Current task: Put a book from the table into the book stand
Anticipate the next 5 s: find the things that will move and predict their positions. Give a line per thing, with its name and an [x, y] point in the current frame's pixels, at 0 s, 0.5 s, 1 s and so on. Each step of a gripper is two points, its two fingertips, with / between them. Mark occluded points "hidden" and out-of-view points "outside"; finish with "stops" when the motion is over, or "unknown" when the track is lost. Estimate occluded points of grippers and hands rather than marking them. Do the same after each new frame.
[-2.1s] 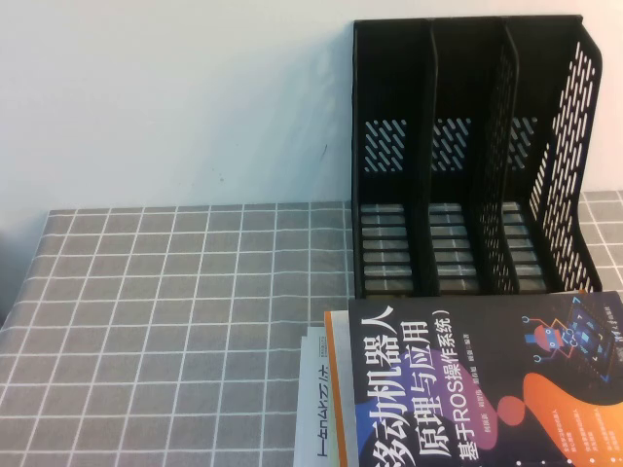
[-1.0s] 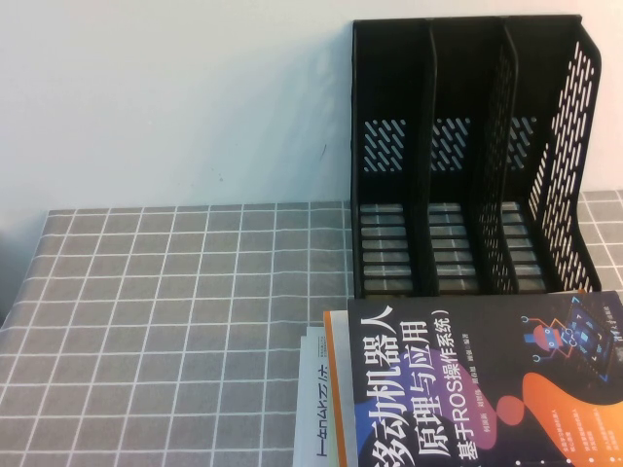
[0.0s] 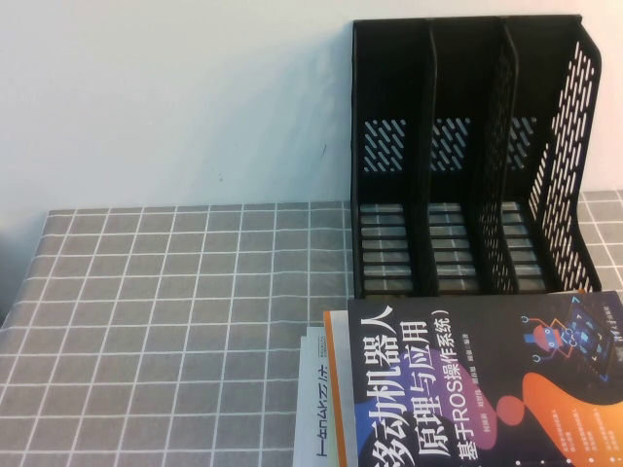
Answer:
dark robotics book with orange and purple cover: [497, 392] [497, 392] [495, 392] [492, 391] [474, 390] [451, 388] [429, 386] [411, 385] [408, 384] [393, 322] [373, 244]
robot's left gripper: outside outside outside [209, 382]/[209, 382] [236, 379]/[240, 375] [257, 392]/[279, 348] [276, 416]/[295, 373] [285, 396]/[302, 356] [292, 379]/[295, 373] [287, 264]/[290, 257] [227, 33]/[235, 24]
robot's right gripper: outside outside outside outside [617, 371]/[617, 371] [604, 379]/[604, 379] [595, 367]/[595, 367] [561, 374]/[561, 374] [560, 373]/[560, 373] [613, 352]/[613, 352] outside

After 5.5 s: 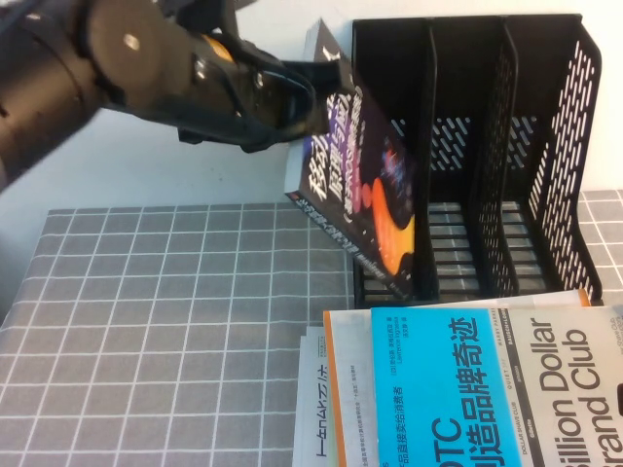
dark robotics book with orange and purple cover: [354, 167] [360, 164] [367, 161] [375, 166] [380, 177] stops
robot's left gripper: [303, 110]/[314, 105] [299, 98]/[311, 94] [324, 63]/[336, 59] [342, 105]/[359, 99] [316, 69]/[333, 70] [108, 73]/[108, 73] outside outside outside outside outside
robot's right gripper: outside [621, 384]/[621, 384] [621, 382]/[621, 382] [621, 377]/[621, 377] outside outside outside outside stops

